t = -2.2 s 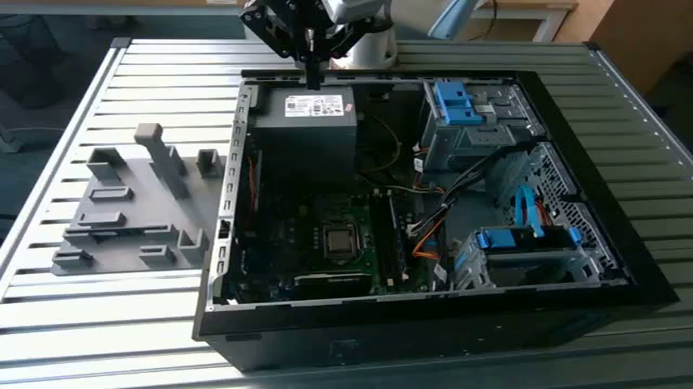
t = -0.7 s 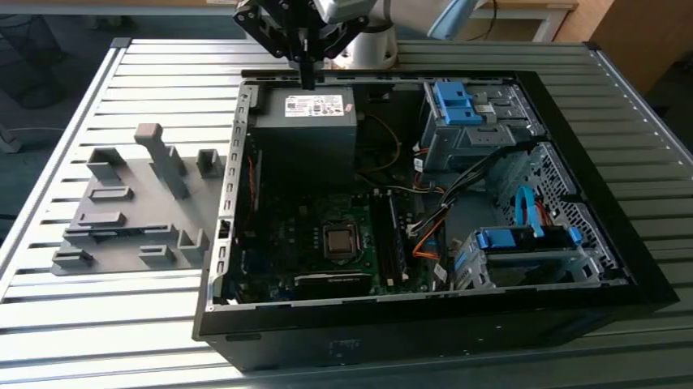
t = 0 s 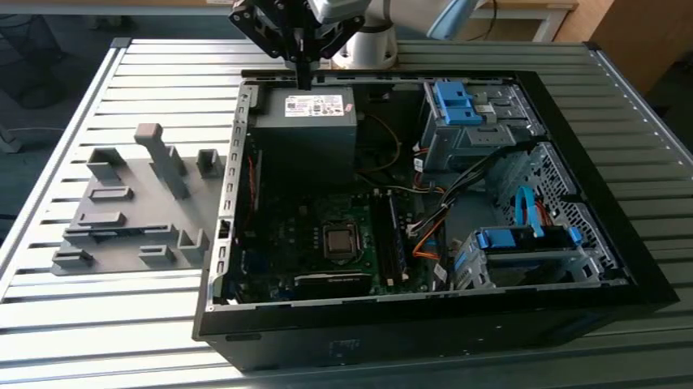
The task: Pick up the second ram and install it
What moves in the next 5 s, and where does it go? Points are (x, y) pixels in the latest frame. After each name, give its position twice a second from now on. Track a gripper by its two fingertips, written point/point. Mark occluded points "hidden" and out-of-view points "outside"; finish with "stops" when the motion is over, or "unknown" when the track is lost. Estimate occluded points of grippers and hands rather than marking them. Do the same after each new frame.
gripper: (307, 103)/(306, 103) (305, 103)/(304, 103) (303, 103)/(302, 103) (302, 103)/(301, 103) (300, 103)/(300, 103) (299, 103)/(298, 103) (297, 103)/(297, 103) (296, 103)/(296, 103) stops

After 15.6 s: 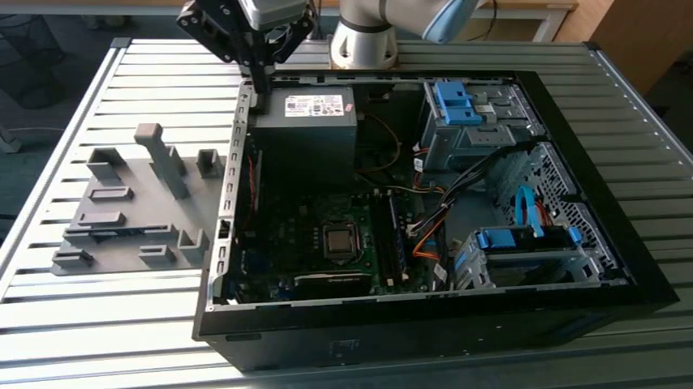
gripper: (266, 106)/(266, 106) (265, 106)/(265, 106) (264, 107)/(263, 107) (262, 107)/(262, 107) (261, 107)/(260, 107) (259, 107)/(259, 107) (258, 107)/(257, 107) (257, 107)/(256, 107) stops

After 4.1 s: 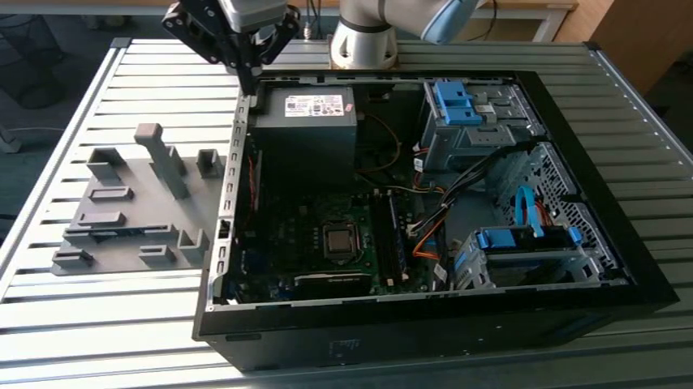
gripper: (255, 107)/(254, 107) (253, 108)/(253, 108) (252, 108)/(251, 108) (250, 108)/(250, 108) (249, 108)/(248, 108) (247, 108)/(246, 108) (243, 108)/(242, 108) (239, 109)/(238, 109) (232, 109)/(231, 109) (223, 109)/(222, 109) (213, 110)/(213, 110)

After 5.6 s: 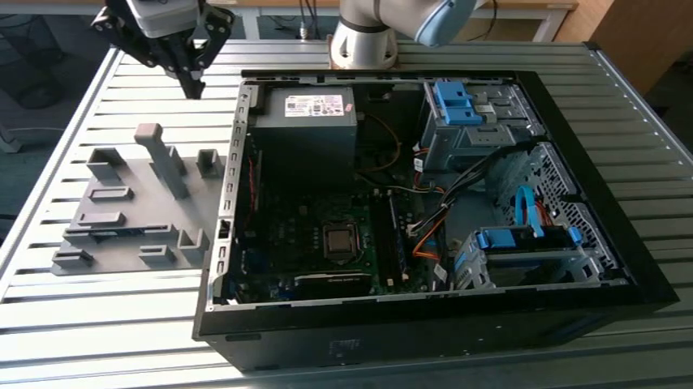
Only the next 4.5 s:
gripper: (202, 110)/(201, 110) (195, 111)/(195, 111) (190, 111)/(189, 111) (185, 112)/(184, 112) (179, 112)/(179, 112) (174, 113)/(174, 113) (169, 113)/(168, 113) (165, 116)/(164, 116) (158, 118)/(157, 118) (148, 119)/(147, 119)

